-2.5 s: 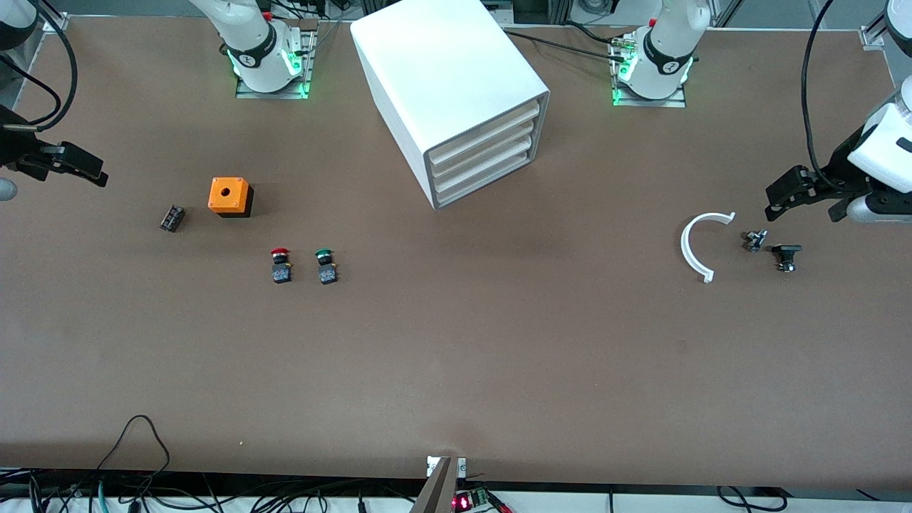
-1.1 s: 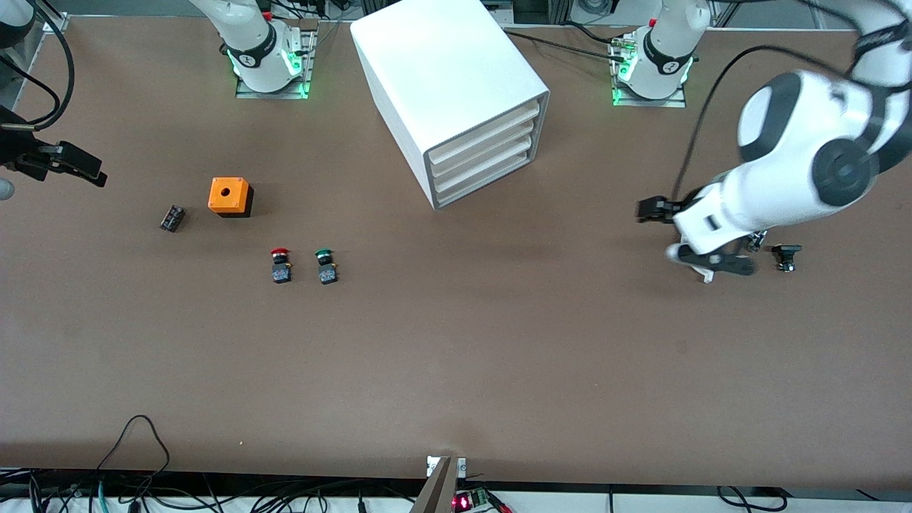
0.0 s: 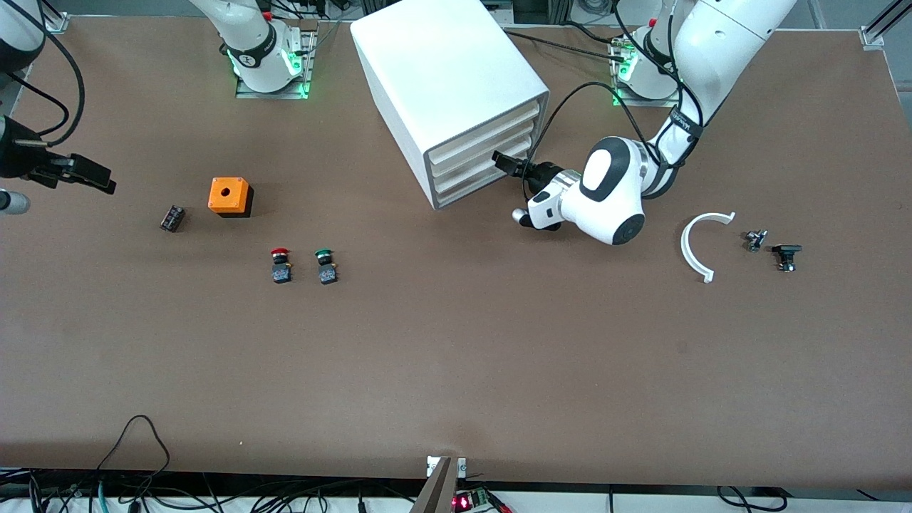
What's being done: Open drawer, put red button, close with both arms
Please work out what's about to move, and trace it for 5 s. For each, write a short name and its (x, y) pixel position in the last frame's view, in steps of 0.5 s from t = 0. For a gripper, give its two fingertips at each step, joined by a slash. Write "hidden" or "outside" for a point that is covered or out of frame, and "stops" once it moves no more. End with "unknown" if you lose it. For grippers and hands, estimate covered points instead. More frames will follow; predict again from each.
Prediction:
white drawer: (465, 120) (468, 125) (472, 130) (495, 164) (504, 178) stops
red push button: (281, 265) (281, 265) (281, 265) (281, 265) (281, 265) (281, 265) (281, 265) (281, 265) (281, 265) (320, 260) (362, 255)
robot's left gripper: (493, 154)/(520, 162) (484, 140)/(510, 148) (491, 146)/(504, 151) (525, 199)/(532, 202) (546, 220)/(569, 230) (665, 234)/(703, 248) (756, 201)/(818, 210) (764, 196)/(826, 198) (766, 197)/(827, 196) (782, 204)/(841, 201) (788, 208)/(846, 203)
robot's right gripper: (59, 184)/(112, 190) (101, 215)/(150, 219) (147, 246)/(192, 246) (204, 261)/(245, 258) (248, 275)/(286, 267) (264, 277)/(300, 267) (262, 274)/(298, 264) (260, 268)/(293, 261) (268, 269)/(284, 265) (258, 286)/(275, 282) (303, 288)/(321, 278)

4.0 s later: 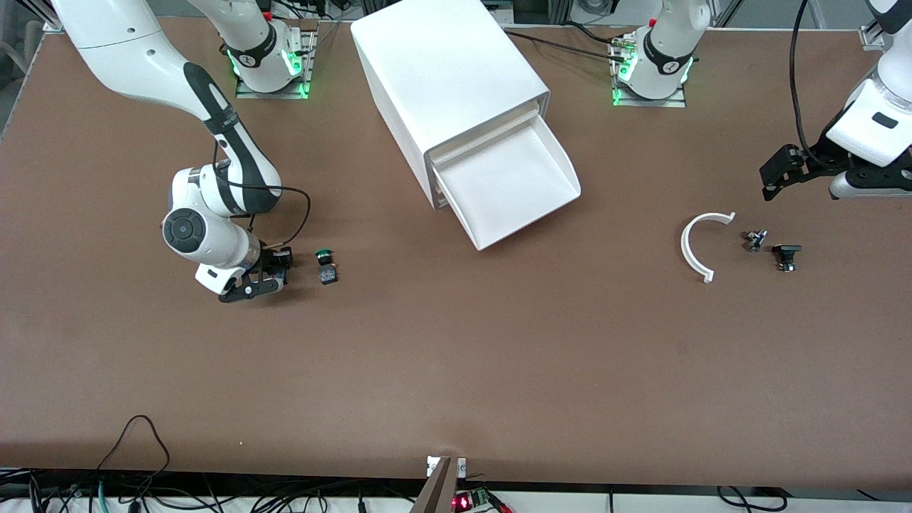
red push button: (281, 265) (323, 260) (364, 255) (408, 246) (460, 215) (491, 199) (501, 194) stops
robot's left gripper: (766, 197)/(828, 196) (784, 205)/(842, 201) (788, 208)/(846, 203) (785, 206)/(844, 202) (776, 201)/(836, 199) (775, 201)/(836, 198) (772, 202)/(832, 199) (751, 212)/(809, 211) (655, 256)/(702, 258) (612, 253)/(655, 247) (585, 252)/(623, 241)
robot's right gripper: (269, 269)/(284, 266) (257, 288)/(274, 283) (310, 287)/(328, 276) (397, 252)/(406, 233) (469, 219)/(468, 201) (494, 207)/(490, 190) (499, 201)/(495, 185) (504, 207)/(501, 172) (412, 242)/(434, 200) (225, 277)/(283, 266) (73, 253)/(128, 266)

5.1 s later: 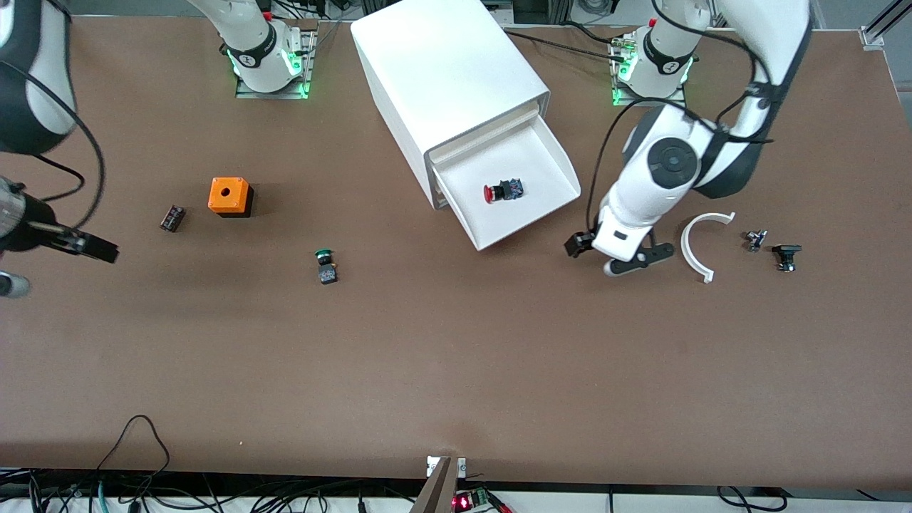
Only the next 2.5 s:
white drawer: (504, 178) (485, 150) (468, 126) stops
robot's left gripper: (574, 253)/(612, 241) (523, 222)/(559, 212) (487, 173)/(524, 168) (498, 187)/(535, 180) (586, 214)/(631, 208) (718, 208)/(775, 208)
robot's right gripper: (57, 241)/(111, 256) (9, 189)/(63, 205) (10, 179)/(65, 190) (12, 182)/(70, 187) stops

